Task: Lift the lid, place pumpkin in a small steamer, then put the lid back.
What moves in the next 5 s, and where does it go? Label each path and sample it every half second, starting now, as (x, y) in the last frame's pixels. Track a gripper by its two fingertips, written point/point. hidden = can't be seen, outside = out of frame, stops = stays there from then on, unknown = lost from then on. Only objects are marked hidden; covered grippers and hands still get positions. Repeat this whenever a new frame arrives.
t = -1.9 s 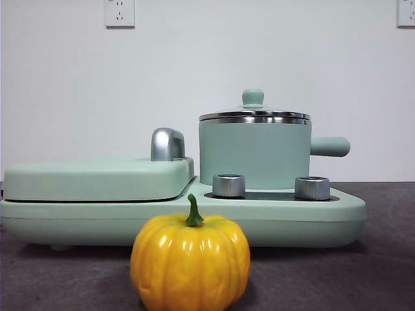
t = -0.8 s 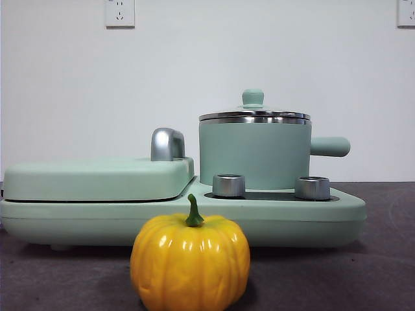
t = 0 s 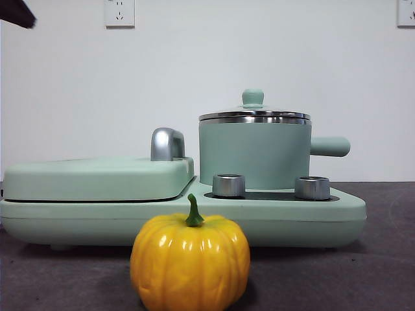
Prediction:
left gripper: (31, 27)/(35, 22) (50, 26)/(60, 19) (67, 6)/(78, 1) (124, 30)/(139, 20) (191, 54)/(207, 44) (228, 81)/(247, 74) (237, 90)/(261, 82) (242, 102)/(269, 97) (249, 102)/(266, 98) stops

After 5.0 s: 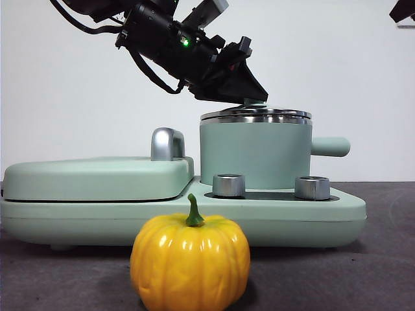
glass lid with green knob: (256, 110) (256, 104) (247, 69) (217, 62) (179, 62) (110, 57) (65, 47) (58, 45) stops
small orange pumpkin: (190, 260) (190, 260) (190, 260) (190, 260) (190, 260) (190, 260) (190, 260) (190, 260) (190, 260) (188, 257) (207, 194)
left gripper: (250, 100)/(267, 98) (253, 95)/(268, 91) (244, 57)/(259, 50) (217, 44)/(231, 39) (184, 42)/(197, 38) (125, 38)/(135, 33) (80, 27)/(91, 23) (73, 26)/(83, 22) stops
right gripper: (390, 16)/(396, 21) (390, 15)/(395, 21) (390, 15)/(395, 21) (391, 17)/(396, 23) (372, 29)/(387, 35) (315, 56)/(323, 70) (237, 128)/(250, 132) (195, 211)/(214, 203) (186, 257)/(217, 236) (178, 266)/(218, 241) (190, 179)/(246, 177)

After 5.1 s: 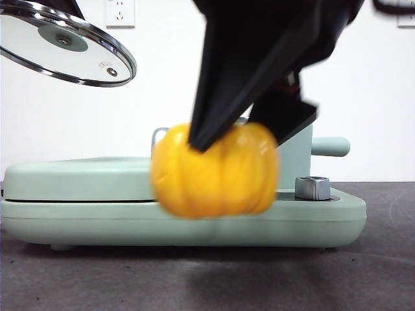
glass lid with green knob: (60, 42) (64, 38) (65, 37) (65, 37) (65, 37) (65, 37) (65, 37) (65, 37) (65, 37) (65, 37) (82, 38)
small orange pumpkin: (215, 169) (296, 84) (319, 33) (302, 41) (263, 91) hidden hidden hidden hidden hidden hidden
left gripper: (75, 23)/(85, 19) (79, 19)/(89, 15) (80, 18)/(90, 14) (80, 18)/(90, 14) (80, 18)/(90, 14) (80, 18)/(90, 14) (80, 18)/(90, 14) (80, 18)/(90, 14) (80, 18)/(90, 14) (80, 18)/(90, 14) (95, 19)/(105, 15)
right gripper: (196, 146)/(258, 153) (272, 64)/(336, 65) (293, 8)/(354, 24) (277, 27)/(333, 34) (241, 82)/(289, 86) (234, 127)/(274, 132) (231, 146)/(270, 151) (230, 151)/(268, 155) (227, 130)/(268, 136) (248, 68)/(285, 75) (295, 47)/(335, 57)

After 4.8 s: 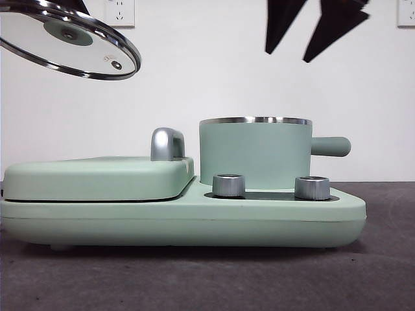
glass lid with green knob: (65, 37) (101, 39) (148, 48) (203, 72) (233, 93) (250, 99) (256, 109) stops
left gripper: (80, 18)/(90, 14) (113, 20)/(124, 15) (157, 29)/(168, 23) (204, 56)/(218, 51) (229, 80)/(245, 75) (245, 88)/(261, 83) (251, 99)/(267, 95) (251, 103)/(268, 100) (245, 104)/(266, 101) (194, 75)/(217, 64) (116, 55)/(139, 38)
right gripper: (268, 52)/(306, 61) (327, 41)/(370, 51) (376, 38)/(412, 51) (400, 39)/(414, 52) (407, 26)/(414, 40) (409, 25)/(414, 39) (409, 25)/(414, 39) (409, 25)/(414, 39) (409, 25)/(414, 39) (402, 20)/(414, 35) (382, 22)/(414, 38)

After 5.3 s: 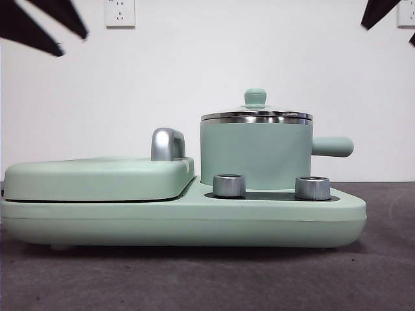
left gripper: (62, 54)/(86, 36) (26, 52)/(51, 33) (27, 52)/(43, 39) (23, 48)/(28, 43) (1, 47)/(6, 43) outside outside outside outside outside outside
right gripper: (364, 27)/(412, 44) (329, 37)/(376, 56) (336, 36)/(364, 48) (343, 34)/(349, 39) (343, 34)/(349, 39) (343, 34)/(349, 39) (343, 34)/(349, 39) (346, 32)/(352, 36) (350, 29)/(356, 33) outside outside

